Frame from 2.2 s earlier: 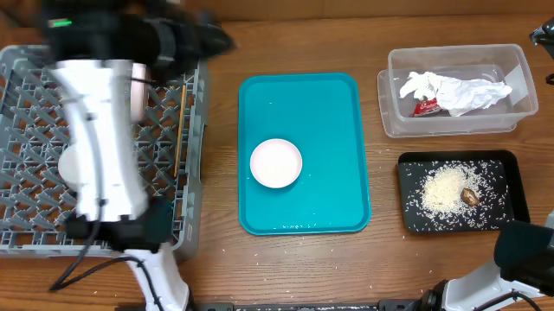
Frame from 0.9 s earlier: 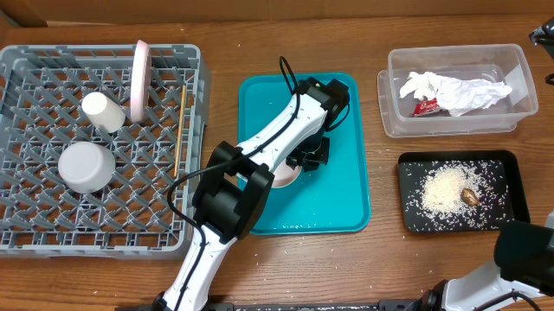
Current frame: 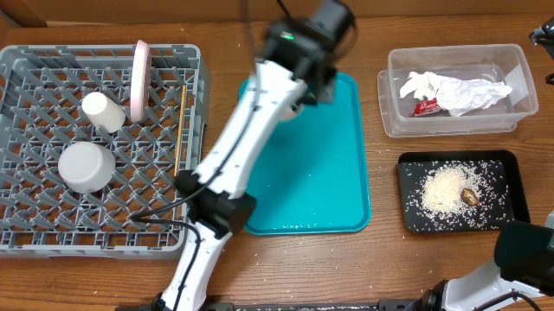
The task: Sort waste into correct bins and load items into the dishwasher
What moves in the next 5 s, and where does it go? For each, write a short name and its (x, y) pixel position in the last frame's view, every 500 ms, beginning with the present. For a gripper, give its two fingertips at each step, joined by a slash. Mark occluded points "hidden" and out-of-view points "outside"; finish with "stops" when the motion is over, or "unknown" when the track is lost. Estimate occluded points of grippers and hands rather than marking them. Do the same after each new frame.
small pink bowl: (278, 96) (150, 63) (18, 39) (20, 54) (43, 74) (51, 90) (53, 104) (52, 113) (51, 116) stops
robot's left gripper: (305, 91)/(305, 91) (107, 23)/(107, 23) outside (30, 46)/(30, 46) (46, 62)/(46, 62) (44, 88)/(33, 68) (42, 117)/(31, 82) outside (49, 66)/(49, 66) (48, 91)/(48, 91) (47, 107)/(48, 106)

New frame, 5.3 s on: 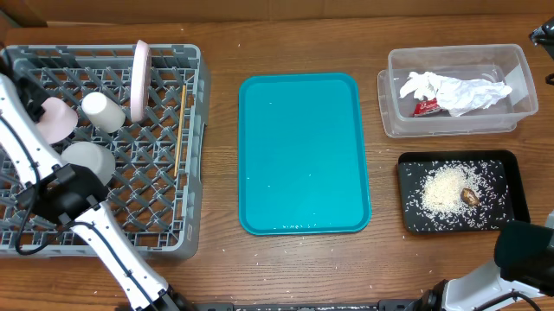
robot's left gripper: (37, 122)/(37, 122) (11, 110)/(11, 110) (36, 57)/(47, 47) (126, 139)/(171, 117) (145, 151)/(191, 130) (174, 130)/(219, 141) (177, 152)/(223, 169) (155, 165)/(203, 168) (150, 179)/(198, 178) (153, 183)/(199, 182) (153, 183)/(199, 182)

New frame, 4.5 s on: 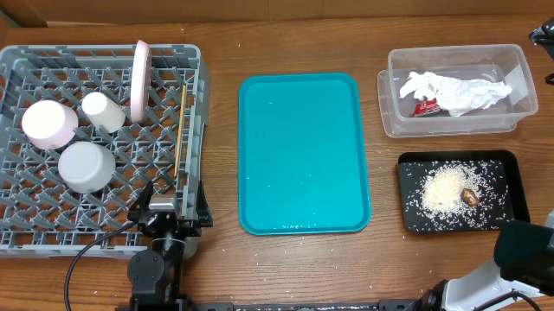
robot's right gripper: (543, 39)/outside (543, 39)/outside (543, 44)/outside (527, 35)/outside (428, 111)/(481, 110) (416, 164)/(470, 158) (407, 167)/(459, 160) (398, 177)/(447, 172) stops

